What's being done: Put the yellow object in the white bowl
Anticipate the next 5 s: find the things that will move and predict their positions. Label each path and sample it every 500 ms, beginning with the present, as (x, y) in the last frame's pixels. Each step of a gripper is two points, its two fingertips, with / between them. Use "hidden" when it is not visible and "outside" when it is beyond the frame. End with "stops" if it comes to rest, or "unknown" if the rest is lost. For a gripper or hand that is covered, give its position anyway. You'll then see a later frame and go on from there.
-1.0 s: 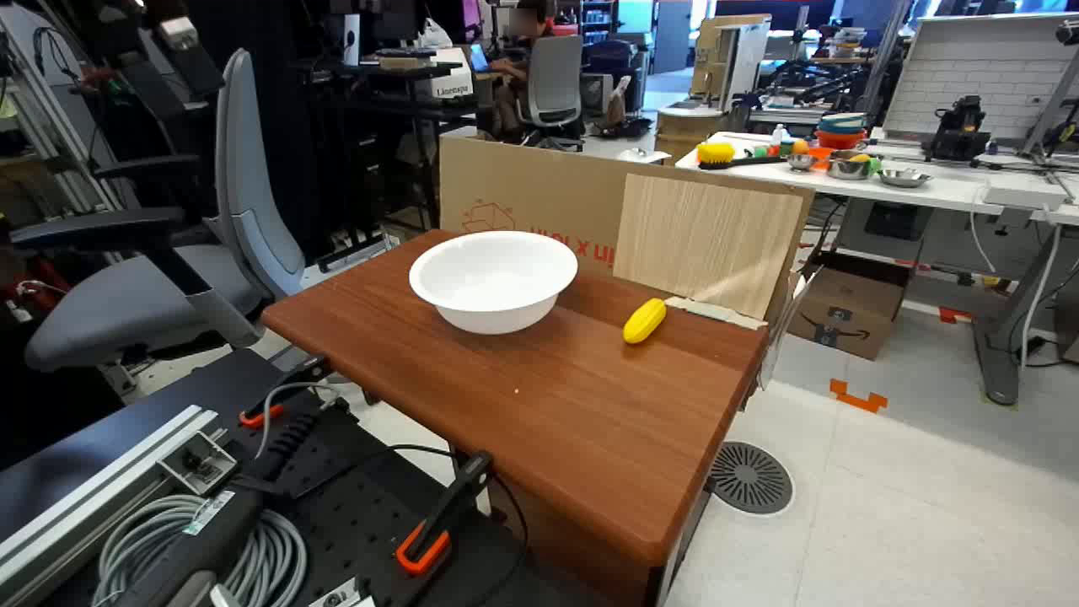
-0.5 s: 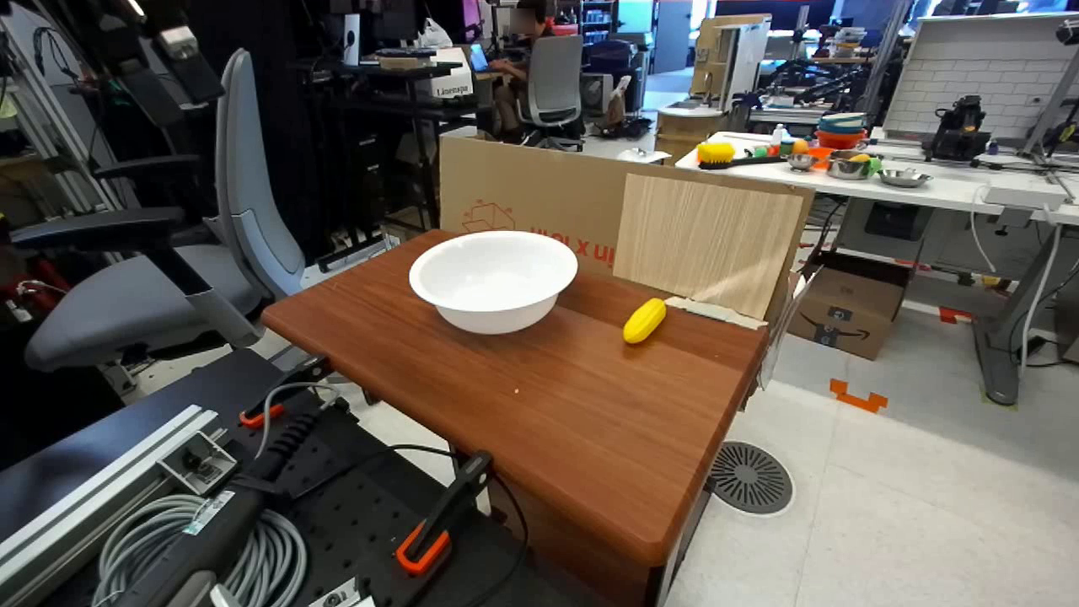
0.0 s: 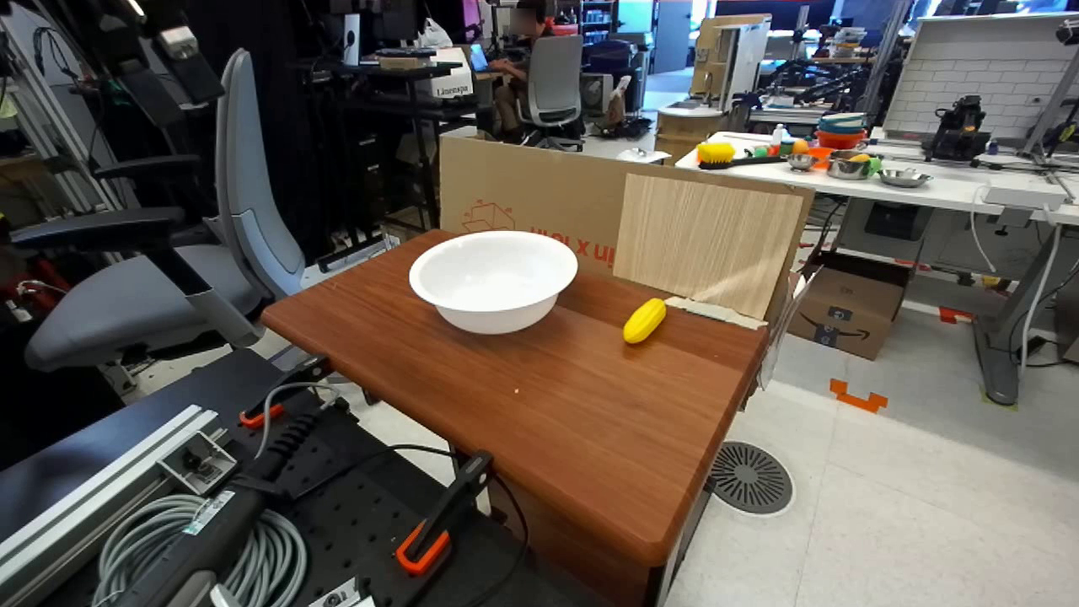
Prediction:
yellow toy corn cob: (644, 320) (644, 320) (644, 320) (644, 320) (644, 320) (644, 320) (644, 320) (644, 320) (644, 320) (640, 319) (598, 271)
gripper: (210, 95)/(175, 119) (240, 63)/(203, 90) (432, 90)/(382, 94) (546, 193)/(500, 170) (618, 250)/(568, 227) (656, 274)/(604, 251) (658, 292)/(606, 267) (647, 336)/(598, 307) (655, 339)/(606, 308) (646, 343)/(612, 319) (637, 341)/(624, 330)

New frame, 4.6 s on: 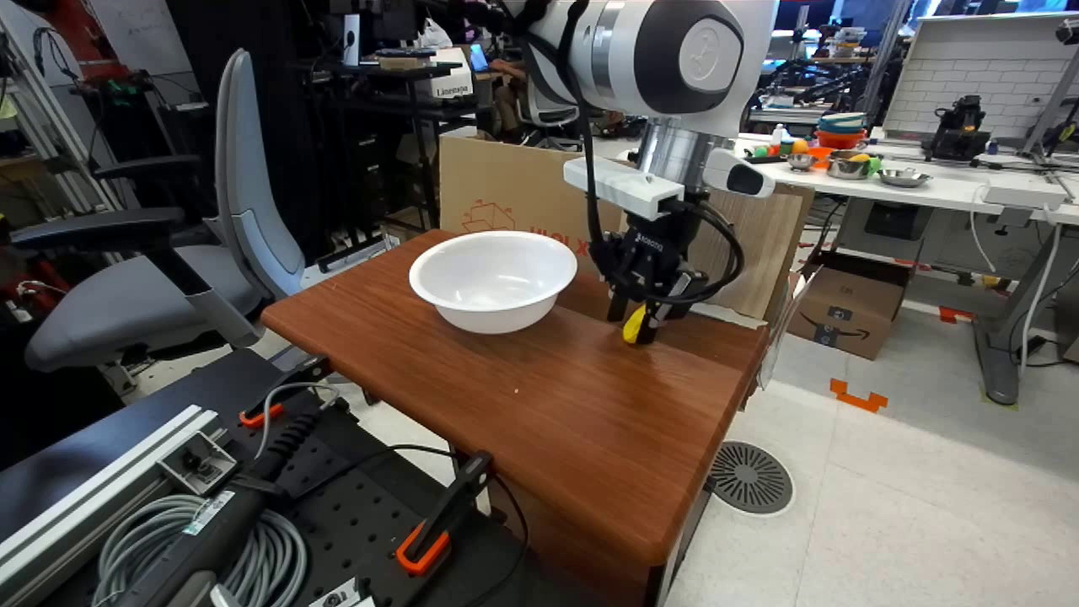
yellow toy corn cob: (639, 319) (588, 260) (537, 201) (479, 164) (408, 210) (440, 231) (522, 249) (536, 256) (539, 261) (520, 276) (481, 297)
gripper: (644, 344)/(615, 322) (637, 338)/(623, 328) (614, 226)/(599, 219) (463, 181)/(448, 177) (396, 228)/(382, 223) (425, 249)/(413, 243) (509, 270)/(498, 261) (525, 267)/(515, 259) (526, 279)/(516, 272) (520, 292)/(509, 284) (526, 278)/(497, 260)

